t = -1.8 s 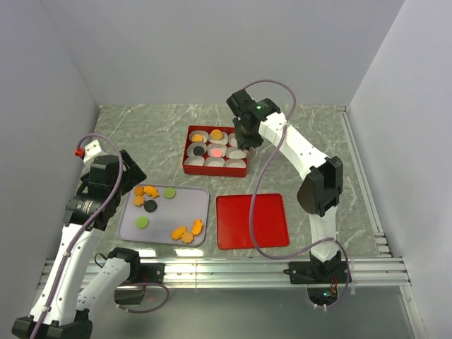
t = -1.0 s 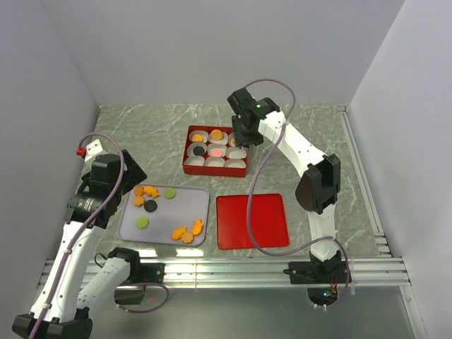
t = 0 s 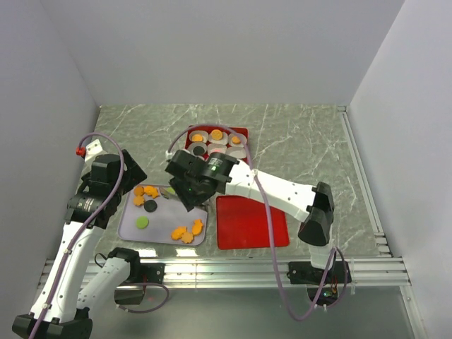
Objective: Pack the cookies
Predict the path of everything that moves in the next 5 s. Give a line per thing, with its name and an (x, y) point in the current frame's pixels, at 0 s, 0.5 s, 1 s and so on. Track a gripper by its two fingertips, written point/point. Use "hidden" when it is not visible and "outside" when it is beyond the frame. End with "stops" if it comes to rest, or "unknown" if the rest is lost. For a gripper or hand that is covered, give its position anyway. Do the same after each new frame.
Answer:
metal tongs: (184, 198) (188, 209) (184, 207) (183, 206) (183, 203) (196, 179) (202, 169) (174, 194) (169, 197) stops
green round cookie: (169, 193) (169, 193) hidden hidden hidden (152, 189) stops
robot's right gripper: (189, 206)/(200, 198) (190, 217)/(200, 210) (186, 217)/(196, 209) (185, 215)/(193, 209) (186, 211)/(193, 207) (193, 188)/(199, 185) (202, 174)/(210, 171) (175, 201)/(184, 196) (169, 208)/(180, 202) (169, 209)/(179, 203) (168, 203)/(179, 198)

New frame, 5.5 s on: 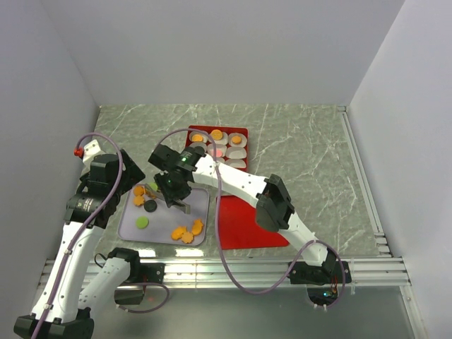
metal tongs: (167, 198) (190, 164) (205, 156) (208, 162) (207, 164) (206, 164) (203, 163) (193, 171) (170, 214) (170, 220) (164, 220)
green round cookie: (153, 186) (177, 149) (194, 143) (199, 153) (198, 157) hidden hidden hidden (199, 162) stops
robot's right gripper: (170, 205)/(177, 202) (181, 176)/(189, 174) (207, 164)/(215, 162) (208, 169)/(216, 167) (207, 173)/(215, 171) (206, 173)/(216, 171) (205, 172)/(215, 169) (193, 175)/(204, 171) (172, 222)/(182, 215) (173, 228)/(183, 220) (168, 229)/(177, 221)

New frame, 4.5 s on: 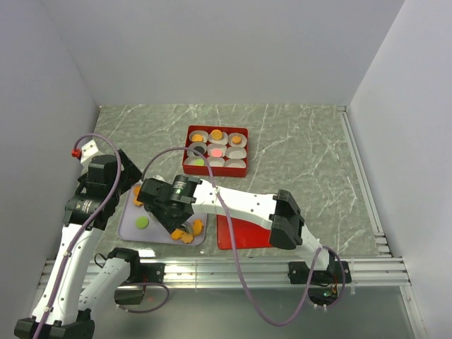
metal tongs: (170, 220) (164, 220) (165, 221) (168, 218) (170, 220) (172, 215) (189, 201) (212, 183) (222, 174) (221, 169) (219, 163)
robot's left gripper: (113, 185)/(136, 169) (108, 186)/(132, 169) (104, 190)/(126, 172) (96, 191)/(118, 171) (96, 191)/(118, 171) (97, 191)/(118, 171) (101, 189)/(123, 171) (106, 187)/(129, 170) (109, 186)/(131, 169) stops
robot's right gripper: (173, 228)/(183, 220) (168, 229)/(177, 221) (166, 230)/(176, 221) (168, 226)/(177, 218) (171, 226)/(180, 220) (176, 224)/(183, 219) (178, 204)/(186, 200) (218, 178)/(226, 175) (223, 179)/(231, 176) (221, 177)/(231, 175) (218, 174)/(230, 170)

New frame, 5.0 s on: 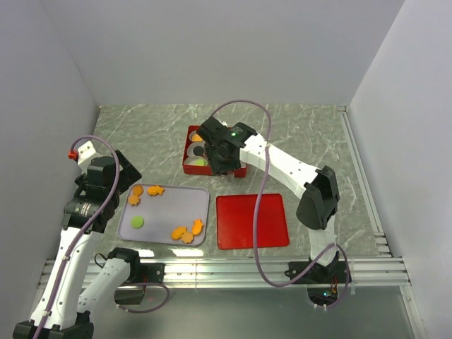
metal tongs: (219, 163) (214, 158) (187, 182) (182, 202) (179, 205) (174, 205) (176, 206) (182, 207) (190, 200) (211, 174) (235, 165)
orange fish-shaped cookie: (155, 190) (155, 190) (155, 190) (155, 190) (155, 190) (155, 190) (154, 190) (160, 188) (170, 180) (195, 151) hidden
robot's right gripper: (218, 173)/(230, 170) (215, 165)/(227, 162) (190, 187)/(202, 181) (184, 211)/(195, 204) (183, 216)/(193, 209) (174, 213)/(184, 206) (180, 215)/(186, 211) (186, 215)/(191, 211) (192, 205)/(196, 202) (213, 176)/(218, 174) (243, 172)/(248, 170)

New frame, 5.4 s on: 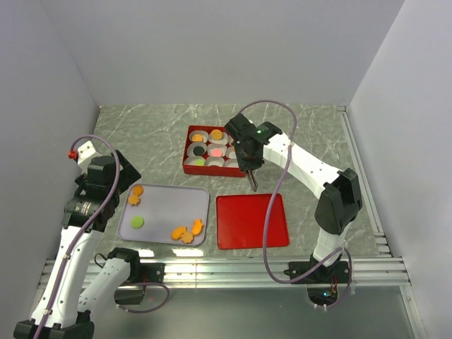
metal tongs: (244, 167) (242, 168) (241, 165) (242, 153) (229, 167) (218, 194) (217, 231) (210, 232) (209, 232) (206, 232) (206, 232)
orange fish-shaped cookie: hidden (234, 149) hidden (239, 158) hidden hidden (239, 158) stops
robot's right gripper: (246, 170)/(251, 169) (242, 171)/(247, 170) (241, 174)/(250, 172) (242, 158)/(251, 156) (241, 156)/(250, 154) (218, 199)/(227, 195) (219, 238)/(228, 233) (210, 238)/(220, 232) (211, 238)/(221, 231) (207, 237)/(218, 231) (206, 238)/(216, 232)

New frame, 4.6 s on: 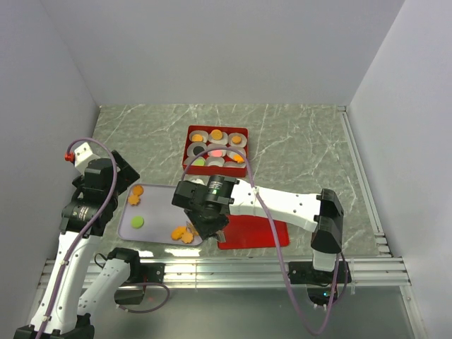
metal tongs: (206, 232) (205, 232) (203, 227) (204, 178) (239, 165) (244, 166) (246, 163) (252, 162) (267, 157) (286, 150) (282, 159)
orange fish-shaped cookie: (195, 227) (194, 227) (191, 223) (191, 169) (234, 163) hidden (237, 164) stops
robot's right gripper: (206, 237)/(217, 231) (208, 238)/(215, 233) (203, 232)/(210, 228) (205, 182)/(213, 180) (240, 168)/(247, 167) (244, 170)/(251, 168) (244, 168)/(253, 167) (247, 167)/(257, 165) (267, 167)/(277, 167) (285, 157)/(293, 158) (279, 158)/(286, 159)

